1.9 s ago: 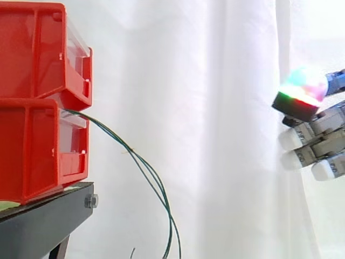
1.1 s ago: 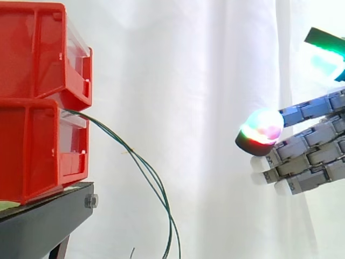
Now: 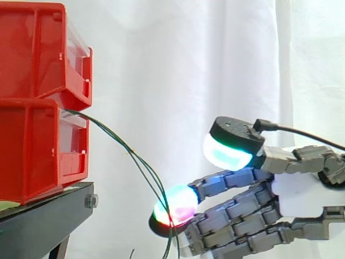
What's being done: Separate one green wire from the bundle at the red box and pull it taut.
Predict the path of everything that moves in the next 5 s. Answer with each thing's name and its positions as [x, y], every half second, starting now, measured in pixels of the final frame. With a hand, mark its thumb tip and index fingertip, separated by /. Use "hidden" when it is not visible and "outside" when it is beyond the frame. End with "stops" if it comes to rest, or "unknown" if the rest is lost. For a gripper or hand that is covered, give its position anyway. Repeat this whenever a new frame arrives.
green wire: [155, 175] [155, 175] [155, 175] [155, 175] [160, 176] [155, 177] [162, 177] [169, 178] [183, 167] [196, 141] [201, 127]
green wire: [150, 182] [150, 182] [150, 182] [150, 182] [154, 182] [149, 183] [155, 181] [161, 179] [175, 170] [190, 149] [197, 137]
green wire: [156, 181] [156, 181] [156, 181] [156, 181] [161, 181] [155, 182] [161, 182] [167, 182] [181, 171] [196, 146] [202, 131]
five-fingered robot hand: [219, 152]/[172, 207] [181, 140]/[135, 201] [157, 128]/[116, 191] [155, 117]/[121, 175] [155, 118]/[127, 173] [147, 117]/[111, 172] [146, 119]/[116, 169] [146, 121]/[120, 166] [153, 123]/[130, 155] [166, 108]/[145, 137] [171, 100]/[156, 125]

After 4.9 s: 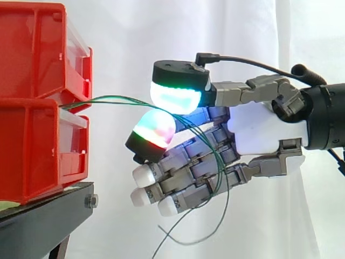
green wire: [197, 128] [215, 122] [211, 108] [212, 100] [213, 93] [211, 89] [215, 88] [217, 84] [212, 81] stops
green wire: [197, 136] [195, 139] [199, 127] [202, 121] [203, 119] [199, 121] [202, 118] [192, 126] [174, 138] [176, 139] [178, 140]
green wire: [198, 132] [215, 125] [212, 112] [212, 104] [214, 96] [214, 91] [217, 88] [219, 84] [214, 81] [216, 80] [217, 79]
five-fingered robot hand: [169, 99]/[156, 126] [181, 106]/[158, 120] [176, 82]/[166, 113] [182, 76]/[172, 107] [186, 72]/[178, 101] [185, 68]/[181, 96] [194, 69]/[185, 94] [197, 66]/[188, 91] [193, 62]/[192, 88] [193, 60]/[192, 89] [192, 58]/[192, 89]

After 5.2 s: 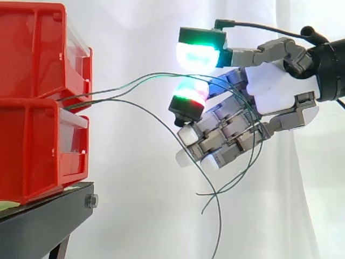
green wire: [213, 83] [218, 93] [217, 93] [216, 93] [216, 92] [213, 97] [214, 100] [211, 102] [209, 105] stops
green wire: [179, 141] [172, 146] [169, 147] [168, 147] [168, 147] [162, 149] [159, 150] [158, 150] stops
green wire: [218, 79] [220, 119] [208, 158] [203, 175] [203, 175] [201, 177] [202, 178] [198, 179] [195, 180] stops
five-fingered robot hand: [192, 58]/[192, 89] [196, 73]/[196, 100] [197, 74]/[196, 101] [199, 75]/[195, 101] [199, 74]/[195, 99] [196, 76]/[191, 102] [197, 80]/[192, 106] [196, 82]/[190, 107] [195, 83]/[187, 108] stops

